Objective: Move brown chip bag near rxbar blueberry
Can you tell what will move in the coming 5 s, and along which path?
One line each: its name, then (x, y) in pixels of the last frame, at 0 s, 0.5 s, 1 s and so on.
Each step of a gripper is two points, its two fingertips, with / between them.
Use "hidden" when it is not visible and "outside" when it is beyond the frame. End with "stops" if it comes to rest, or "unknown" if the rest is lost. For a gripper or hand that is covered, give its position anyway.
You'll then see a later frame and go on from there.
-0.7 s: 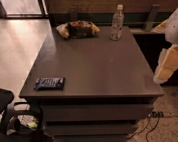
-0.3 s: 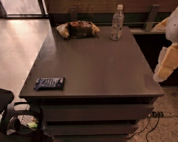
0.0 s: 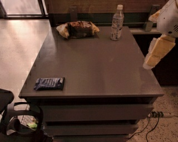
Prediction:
robot gripper with yellow fingers: (146, 67)/(149, 19) (126, 52)/(133, 8) (115, 44)/(123, 4) (109, 41)/(115, 4) (102, 37)/(108, 3) (96, 39)/(102, 7) (91, 40)/(97, 10) (85, 42)/(91, 13) (81, 39)/(85, 17) (79, 35)/(80, 21) (78, 33)/(80, 22)

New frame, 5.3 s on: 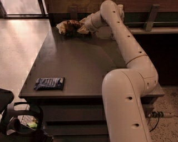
brown chip bag: (77, 29) (77, 28) (77, 24) (76, 19) (72, 14) (68, 14) (63, 15) (55, 29) (50, 39) (49, 38) (48, 37)
robot gripper with yellow fingers: (78, 31)/(80, 22) (78, 30)/(80, 21) (79, 25)/(81, 16) (78, 20)/(80, 10) (75, 15)/(77, 3) (70, 16)/(73, 3) (65, 16)/(69, 3) (58, 29)/(61, 16) (53, 37)/(56, 24) stops

